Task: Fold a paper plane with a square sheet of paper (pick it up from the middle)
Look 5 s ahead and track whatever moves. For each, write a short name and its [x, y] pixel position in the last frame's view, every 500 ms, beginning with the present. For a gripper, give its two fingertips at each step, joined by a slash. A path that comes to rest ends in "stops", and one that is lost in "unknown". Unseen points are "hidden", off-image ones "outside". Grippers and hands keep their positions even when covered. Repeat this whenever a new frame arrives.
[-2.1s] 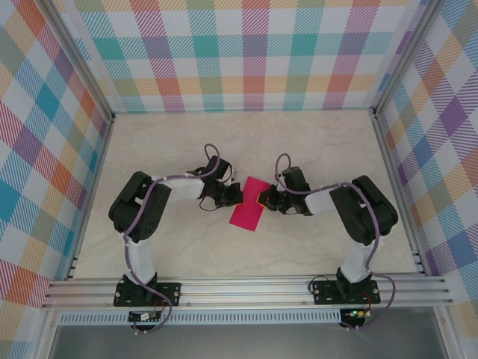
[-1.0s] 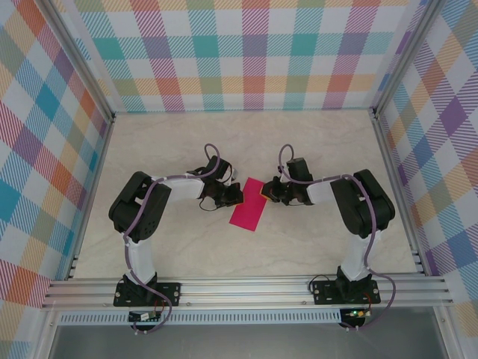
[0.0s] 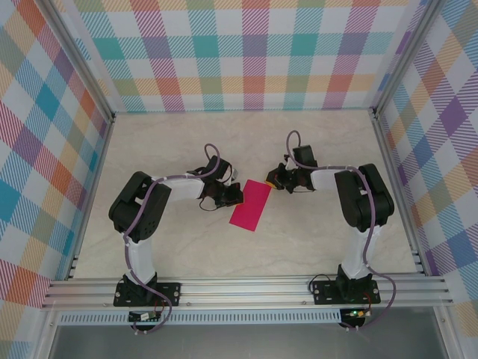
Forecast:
robot's left gripper: [243, 203]/[243, 203] [243, 203]/[243, 203] [242, 203]/[242, 203] [223, 202]/[225, 201] [212, 205]/[215, 204] [216, 205]/[220, 204] [206, 204]/[210, 203] [198, 206]/[201, 205] [198, 206]/[201, 204] [198, 204]/[202, 202] [201, 205]/[205, 203]
robot's right gripper: [265, 181]/[265, 181] [266, 184]/[266, 184] [267, 176]/[268, 176] [247, 205]/[248, 205] [243, 221]/[245, 221] [246, 218]/[250, 219] [237, 220]/[239, 221] [232, 224]/[234, 224] [234, 226]/[238, 226] [228, 191]/[255, 190] [233, 180]/[261, 182]

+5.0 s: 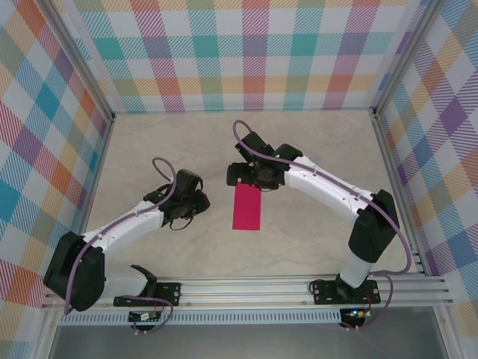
robot's left gripper: [201, 205]/[205, 203] [203, 204]/[207, 202] [213, 207]/[222, 203] [219, 205]/[227, 201] [223, 204]/[230, 200] [225, 204]/[232, 201] [230, 206]/[238, 202] [233, 206]/[241, 201] [234, 206]/[241, 202] stops
robot's right gripper: [233, 180]/[261, 182] [243, 186]/[270, 187] [261, 201]/[271, 204] [258, 204]/[259, 204] [258, 207]/[259, 207] [260, 210]/[260, 211] stops

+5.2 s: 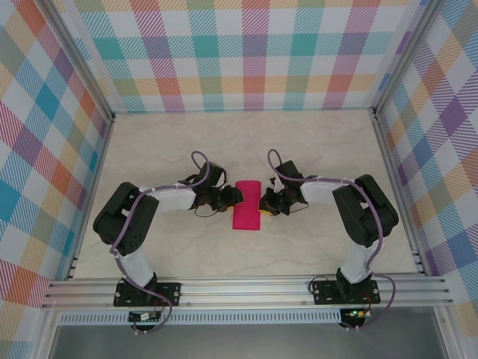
robot's right gripper: [259, 210]/[261, 211] [259, 210]/[261, 211] [257, 209]/[261, 211] [261, 202]/[271, 205] [253, 215]/[264, 213] [246, 223]/[260, 218] [246, 222]/[260, 217] [243, 227]/[257, 221] [233, 228]/[249, 219] [235, 225]/[244, 219] [238, 223]/[243, 220]

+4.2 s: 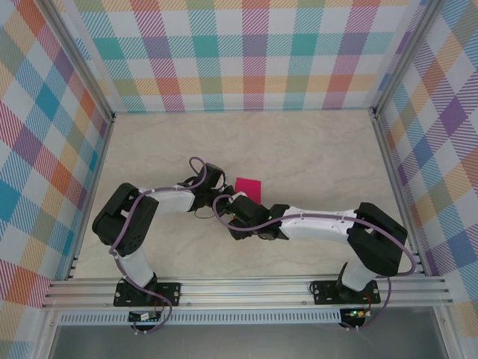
robot's left gripper: [242, 207]/[244, 206] [242, 207]/[244, 206] [242, 207]/[244, 206] [228, 206]/[239, 198] [217, 201]/[227, 194] [219, 203]/[227, 198] [224, 204]/[232, 200] [229, 207]/[237, 204] stops
robot's right gripper: [233, 227]/[246, 219] [237, 224]/[244, 219] [240, 222]/[242, 220] [240, 220]/[240, 220] [245, 216]/[245, 216] [254, 212]/[254, 212] [256, 211]/[256, 211] stops

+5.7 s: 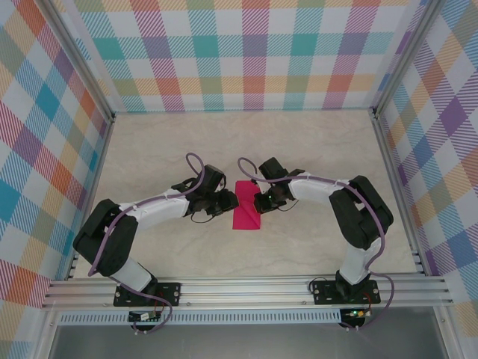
robot's left gripper: [231, 207]/[237, 205] [239, 205]/[241, 204] [245, 203]/[246, 202] [247, 203]/[247, 203] [249, 203]/[249, 203] [248, 207]/[249, 207] stops
robot's right gripper: [258, 209]/[259, 208] [258, 210]/[259, 209] [258, 210]/[259, 209] [258, 210]/[259, 209] [258, 210]/[259, 209] [258, 210]/[259, 209] [256, 210]/[259, 209] [255, 201]/[257, 201] [251, 218]/[252, 219] [253, 221]/[254, 221] [255, 223]/[257, 223]

